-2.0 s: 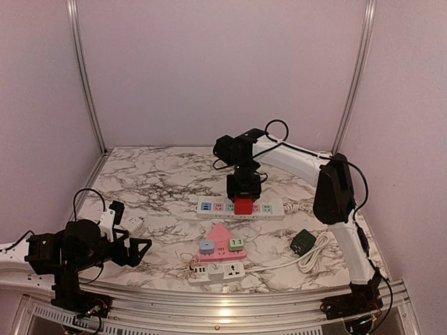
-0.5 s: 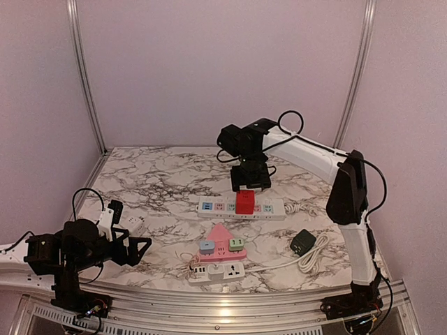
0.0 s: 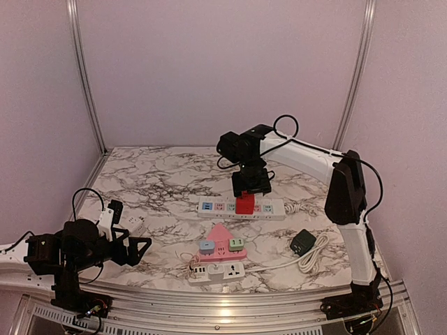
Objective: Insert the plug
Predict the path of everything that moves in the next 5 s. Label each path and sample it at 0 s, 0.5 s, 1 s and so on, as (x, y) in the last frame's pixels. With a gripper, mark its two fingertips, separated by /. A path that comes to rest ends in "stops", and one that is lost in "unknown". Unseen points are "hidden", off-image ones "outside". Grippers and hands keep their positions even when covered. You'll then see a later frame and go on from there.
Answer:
white cube adapter: (133, 227) (133, 227) (133, 227) hidden hidden (142, 227) (149, 228) (159, 229) (167, 232) (173, 238) (179, 255)
robot's left gripper: (128, 233)/(150, 242) (112, 220)/(139, 224) (107, 216)/(133, 214) (116, 215)/(143, 216) (128, 223)/(148, 224) (137, 225)/(151, 226) (149, 211)/(157, 217) (162, 221)/(164, 236) (168, 221)/(167, 238) (177, 227)/(173, 244) (185, 245)/(175, 260)
robot's right gripper: (243, 197)/(262, 194) (238, 190)/(261, 186) (252, 164)/(281, 165) (244, 167)/(272, 167) (243, 172)/(271, 172) (241, 172)/(268, 172) (228, 190)/(249, 185) (202, 218)/(216, 204) (185, 249)/(194, 221) (189, 259)/(193, 224) (207, 269)/(203, 219)

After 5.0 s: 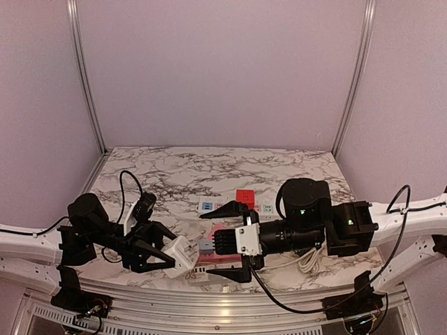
white cube adapter: (180, 256) (181, 267) (182, 277) (184, 286) (198, 269) (216, 247) (224, 246) (224, 249) (225, 245) (221, 223) (215, 206)
robot's left gripper: (185, 247)/(174, 263) (190, 266)/(174, 282) (195, 274)/(176, 290) (197, 274)/(170, 295) (188, 230)/(174, 265) (198, 225)/(195, 261) (214, 233)/(213, 267) (219, 243)/(217, 264) (221, 242)/(220, 262) (214, 218)/(215, 236) (213, 204)/(210, 221)
robot's right gripper: (207, 271)/(202, 221) (206, 289)/(193, 242) (194, 297)/(182, 265) (191, 298)/(181, 272) (207, 284)/(201, 256) (222, 255)/(224, 233) (226, 255)/(229, 235) (226, 259)/(229, 239) (225, 258)/(230, 231) (244, 237)/(253, 200) (249, 233)/(255, 198)

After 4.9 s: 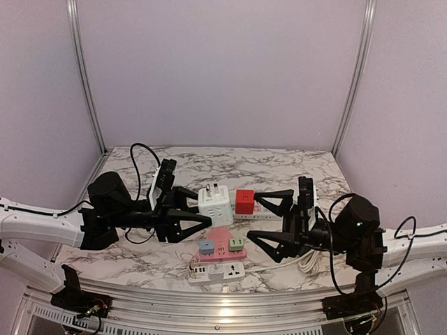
white cube adapter: (215, 206) (212, 206) (211, 211) (211, 213) (226, 227) (227, 244) (227, 252) (227, 251) (228, 251) (234, 244) (237, 228)
robot's left gripper: (213, 204)/(211, 221) (214, 204)/(207, 222) (213, 211)/(206, 230) (209, 209)/(202, 232) (204, 218)/(197, 252) (218, 229)/(212, 263) (222, 236)/(216, 267) (221, 244)/(218, 267) (222, 248)/(220, 267) (228, 239)/(227, 256) (235, 228)/(230, 235)
robot's right gripper: (249, 233)/(255, 198) (230, 232)/(234, 198) (217, 226)/(218, 197) (206, 221)/(206, 204) (227, 242)/(228, 223) (228, 262)/(227, 243) (225, 265)/(224, 248) (224, 262)/(223, 245) (225, 264)/(225, 246) (248, 255)/(252, 211) (239, 257)/(248, 214)

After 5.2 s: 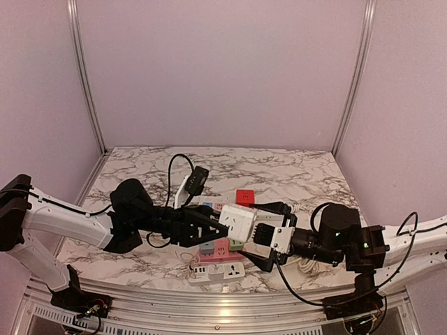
white cube adapter: (237, 222) (237, 221) (236, 220) (234, 218) (234, 219) (234, 220) (233, 219) (226, 210) (219, 200) (217, 200) (221, 198)
robot's left gripper: (235, 225)/(227, 231) (234, 226)/(225, 227) (235, 229)/(227, 227) (232, 223)/(223, 221) (234, 228)/(225, 225) (233, 228)/(224, 226) (233, 227)/(224, 225) (229, 225)/(219, 223) (197, 222)/(189, 217) (180, 221)/(177, 223) (173, 229)/(172, 233)
robot's right gripper: (239, 250)/(250, 208) (244, 237)/(258, 197) (238, 237)/(247, 207) (235, 230)/(241, 207) (229, 238)/(237, 208) (231, 236)/(240, 203) (231, 233)/(238, 208) (227, 230)/(233, 206) (223, 211)/(227, 190) (220, 209)/(223, 193) (221, 208)/(222, 194)

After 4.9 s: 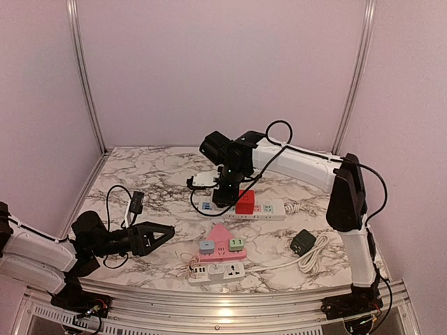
white cube adapter: (221, 198) (221, 200) (221, 200) (221, 200) (223, 209) (224, 219) (222, 219) (221, 219) (219, 218) hidden hidden
red cube adapter: (244, 202) (244, 202) (244, 202) (244, 202) (246, 209) (247, 217) (247, 217) (245, 217) (244, 217) hidden hidden
long white power strip: (242, 209) (242, 209) (242, 209) (242, 209) (242, 216) (242, 225) (242, 225) (241, 225) (240, 224) hidden hidden
pink triangular power strip: (221, 245) (221, 245) (221, 245) (221, 245) (222, 249) (223, 255) stops
small blue charger: (207, 247) (207, 247) (207, 247) (207, 247) (207, 252) (208, 259) stops
small green charger: (236, 244) (236, 244) (236, 244) (236, 244) (237, 249) (239, 255) stops
robot's left gripper: (173, 229)/(173, 233) (171, 230)/(172, 235) (171, 232)/(171, 237) (170, 232)/(171, 237) (168, 233)/(169, 238) (167, 234)/(167, 241) (167, 240)/(168, 246) stops
robot's right gripper: (221, 206)/(222, 191) (222, 208)/(223, 194) (223, 208)/(223, 194) (222, 209)/(223, 195) (224, 215)/(224, 201) (223, 231)/(221, 217) (223, 232)/(220, 219) (222, 231)/(220, 219) (220, 232)/(219, 220) (203, 207)/(203, 194) (195, 193)/(196, 180)

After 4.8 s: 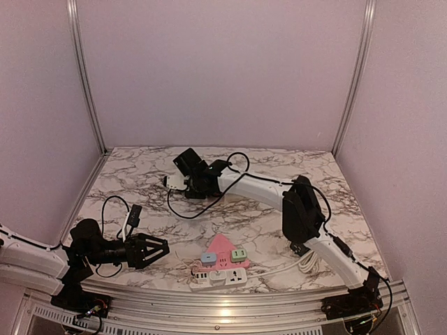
long white power strip: hidden (221, 193) (220, 198) (220, 202) stops
pink triangular power strip: (223, 255) (223, 255) (223, 255) (223, 255) (223, 255) (223, 255) (223, 255) (223, 255) (223, 255) (223, 253) (221, 241)
small blue charger: (208, 259) (208, 259) (208, 259) (208, 259) (208, 259) (208, 259) (208, 259) (208, 259) (208, 259) (208, 255) (205, 242)
robot's left gripper: (167, 243)/(168, 249) (167, 243)/(169, 249) (167, 243)/(169, 249) (167, 244)/(171, 250) (167, 244)/(171, 250) (167, 244)/(171, 249) (174, 246)/(176, 257) (199, 247)/(203, 262) (209, 260)/(210, 276) (209, 260)/(212, 277) (208, 255)/(216, 270)
robot's right gripper: (195, 194)/(196, 180) (198, 197)/(198, 183) (198, 208)/(198, 194) (197, 210)/(197, 194) (193, 214)/(195, 187) (192, 191)/(201, 163) (229, 239)/(239, 209) (243, 255)/(252, 225) (242, 267)/(250, 237) (241, 267)/(249, 239) (232, 252)/(242, 224)

